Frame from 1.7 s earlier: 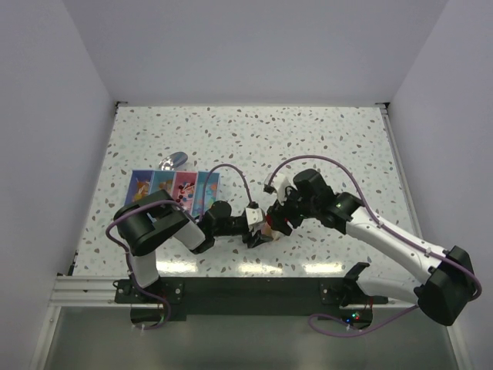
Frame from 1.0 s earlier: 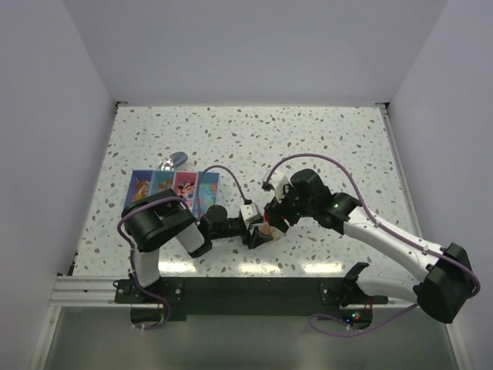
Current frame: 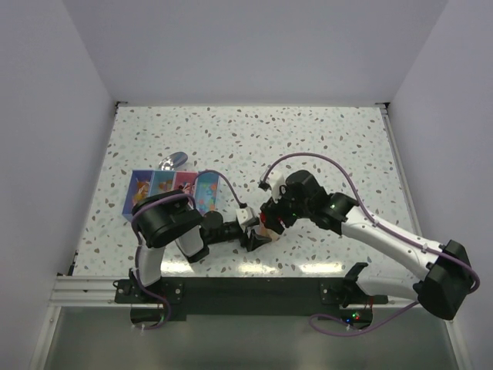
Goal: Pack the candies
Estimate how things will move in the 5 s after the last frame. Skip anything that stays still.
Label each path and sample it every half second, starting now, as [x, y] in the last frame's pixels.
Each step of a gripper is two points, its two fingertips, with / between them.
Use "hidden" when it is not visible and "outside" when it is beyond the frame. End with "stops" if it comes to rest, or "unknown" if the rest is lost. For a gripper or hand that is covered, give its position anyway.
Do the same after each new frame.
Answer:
robot's right gripper: [265, 225]/[275, 211] [267, 228]/[277, 214] [266, 229]/[277, 215] [266, 228]/[277, 215] [270, 233]/[285, 216] [270, 220]/[285, 207] [272, 212]/[281, 205] [272, 212]/[280, 206] [274, 214]/[279, 211] [278, 222]/[281, 220] [274, 210]/[279, 206]

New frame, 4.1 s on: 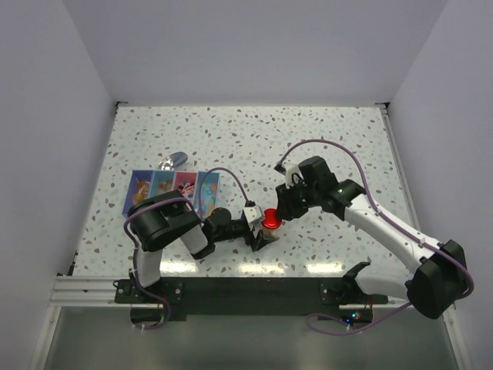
robot's right gripper: [275, 216]/[280, 213] [278, 222]/[281, 220] [271, 205]/[276, 201] [273, 215]/[277, 212] [282, 228]/[285, 226] [267, 205]/[273, 201] [273, 214]/[276, 212] [280, 223]/[283, 222] [267, 198]/[271, 196] [273, 213]/[276, 212] [279, 216]/[284, 213]

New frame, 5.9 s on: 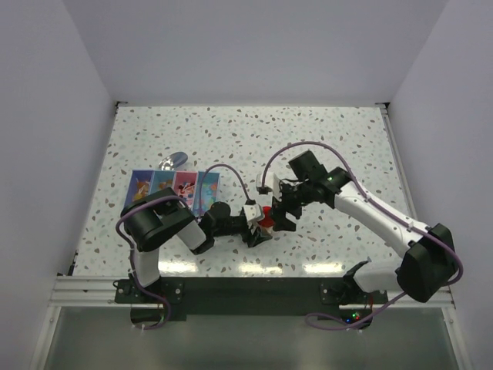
robot's right gripper: [273, 229]/[275, 207] [271, 230]/[271, 208] [270, 228]/[270, 212] [267, 227]/[271, 211] [263, 220]/[273, 207] [268, 221]/[282, 206] [257, 200]/[264, 194] [260, 207]/[264, 204] [265, 213]/[267, 211] [272, 211]/[277, 208] [257, 202]/[262, 198]

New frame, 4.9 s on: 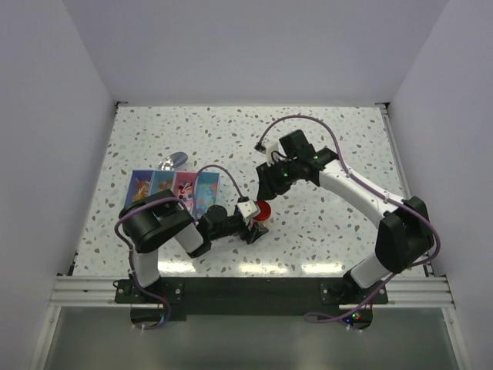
robot's left gripper: [260, 213]/[268, 229] [260, 213]/[268, 229] [260, 212]/[269, 227] [260, 212]/[269, 227] [259, 212]/[269, 227] [260, 211]/[269, 227] [260, 211]/[269, 226] [260, 211]/[269, 226] [263, 213]/[271, 228] [261, 209]/[270, 225] [249, 211]/[263, 231]
robot's right gripper: [258, 199]/[264, 194] [259, 203]/[262, 201] [267, 219]/[268, 217] [265, 197]/[271, 193] [258, 200]/[263, 197] [269, 210]/[271, 208] [270, 205]/[276, 202] [258, 198]/[261, 196] [268, 206]/[270, 204] [273, 217]/[278, 214] [272, 212]/[289, 202]

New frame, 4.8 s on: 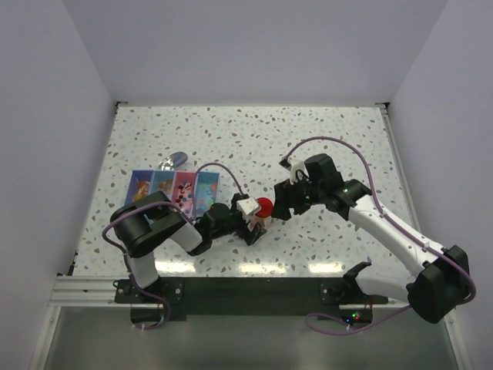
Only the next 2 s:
robot's left gripper: [252, 209]/[266, 229] [235, 211]/[251, 232] [200, 187]/[225, 201] [125, 184]/[157, 178] [104, 190]/[137, 179]
robot's right gripper: [271, 214]/[285, 205] [285, 201]/[308, 191] [329, 173]/[361, 172] [363, 186]/[398, 193] [370, 189]/[405, 197]

